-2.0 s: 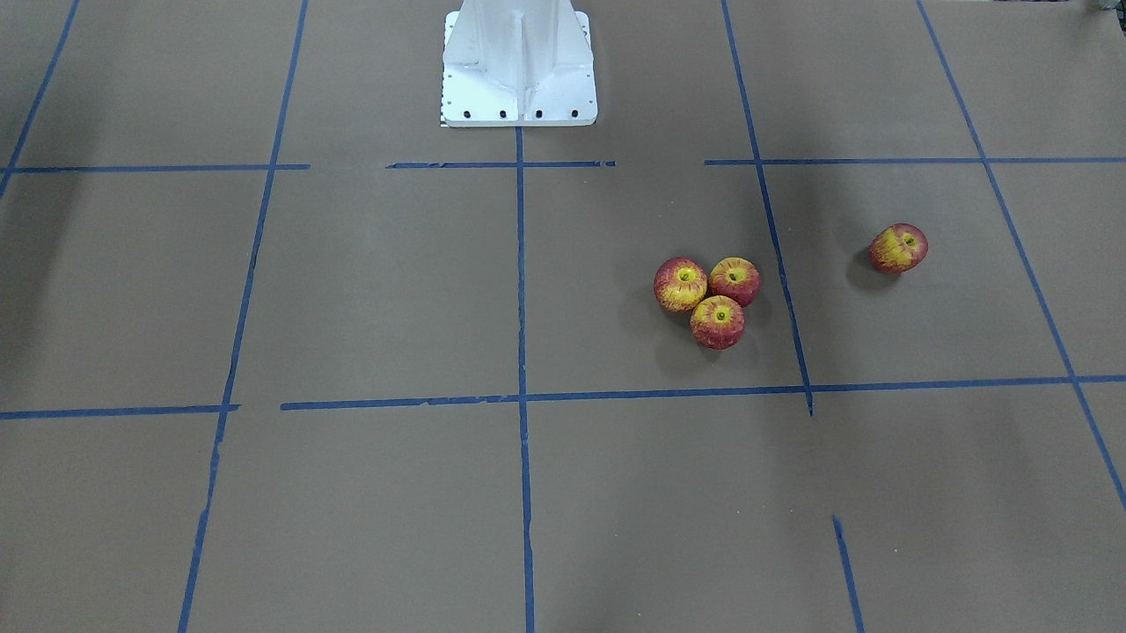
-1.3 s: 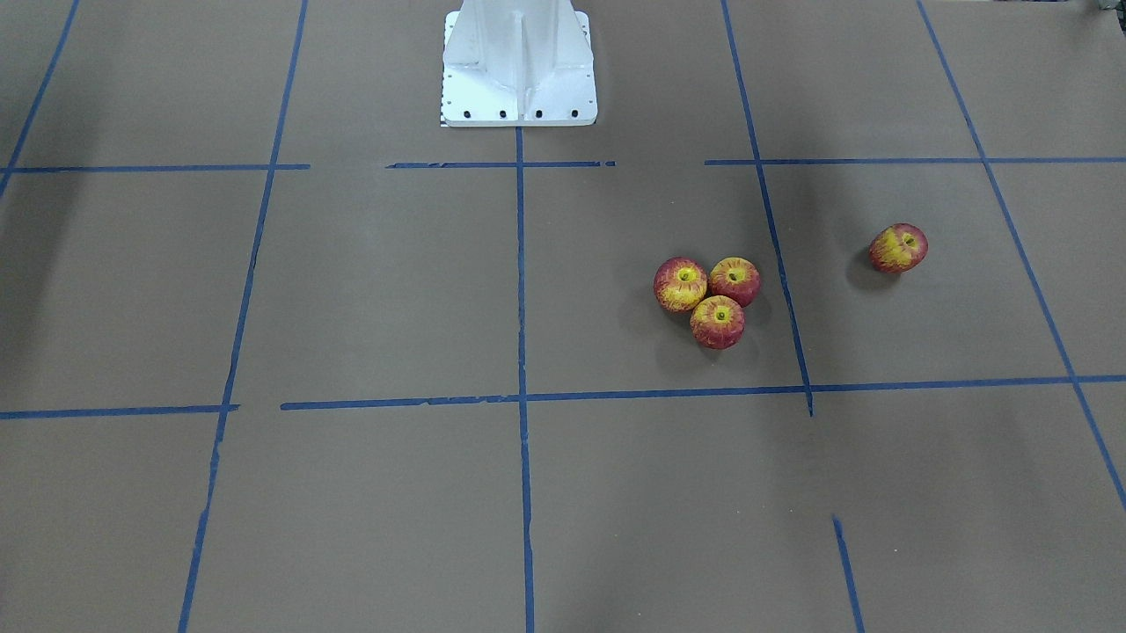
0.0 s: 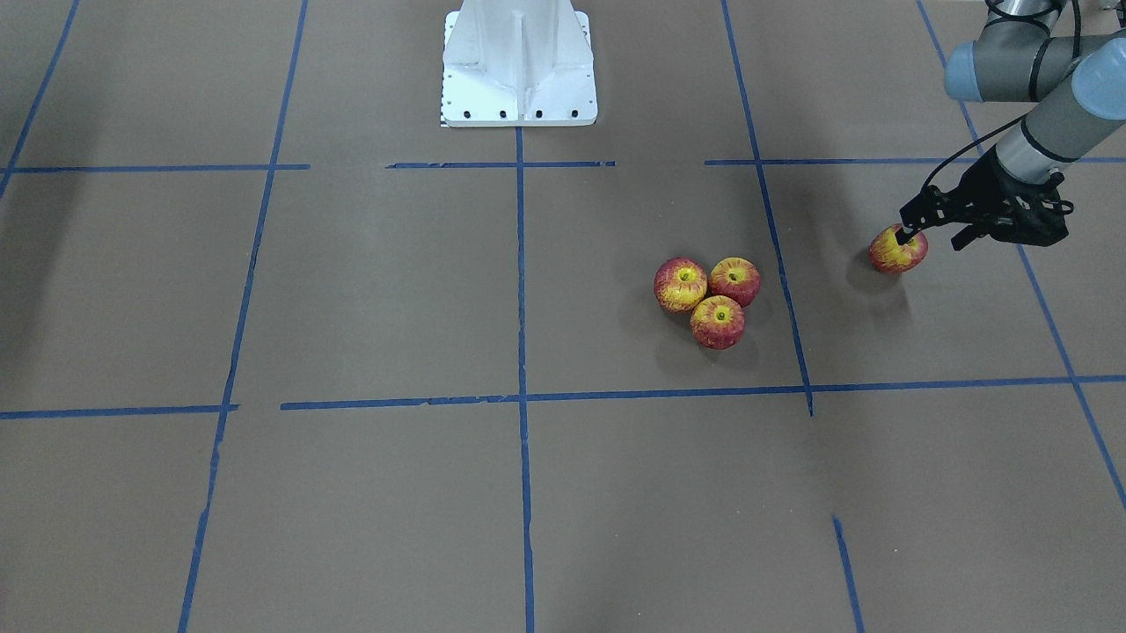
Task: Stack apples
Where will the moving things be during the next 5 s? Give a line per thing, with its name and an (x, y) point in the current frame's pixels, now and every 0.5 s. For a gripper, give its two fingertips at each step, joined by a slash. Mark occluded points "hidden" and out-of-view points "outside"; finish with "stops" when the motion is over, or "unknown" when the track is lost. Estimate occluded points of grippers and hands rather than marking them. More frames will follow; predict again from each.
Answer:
red-yellow apple: (899, 248) (899, 248) (899, 248) (899, 248) (895, 247) (833, 247) (771, 260) (723, 270) stops
robot's left gripper: (951, 246)/(899, 241) (945, 244)/(893, 239) (933, 249)/(882, 243) (920, 258)/(869, 253) (901, 256)/(863, 253) (832, 266)/(793, 264) (749, 278)/(706, 282) (735, 275)/(693, 279) stops

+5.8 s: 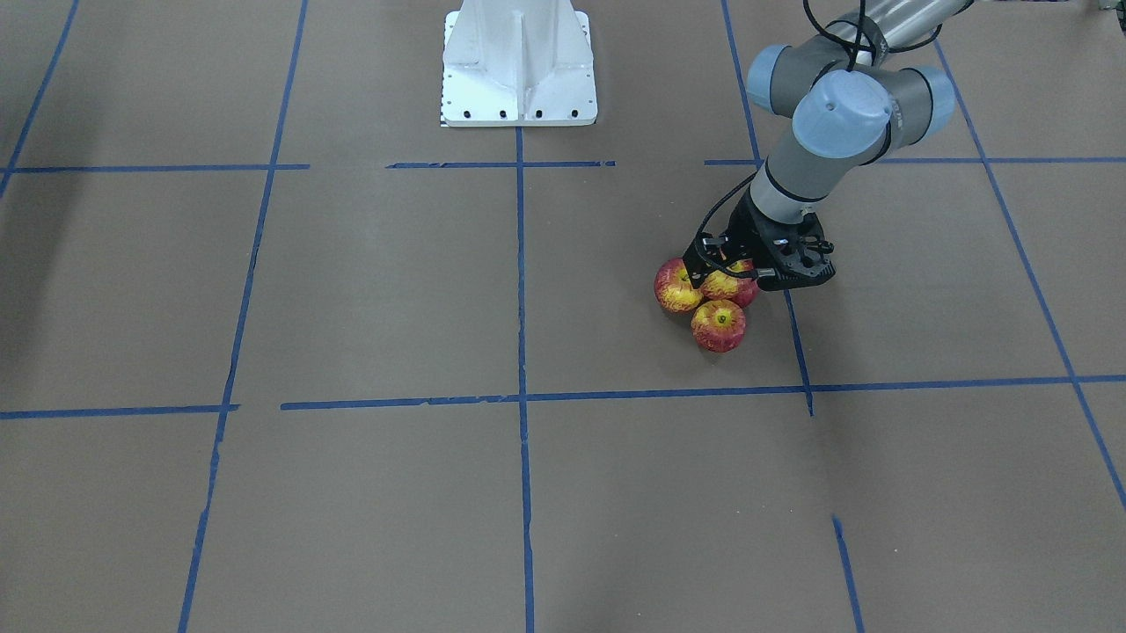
robot's left gripper: (745, 279)/(694, 285) (752, 270)/(695, 275) (851, 254)/(790, 258) (1069, 234)/(997, 231) outside outside outside outside stops

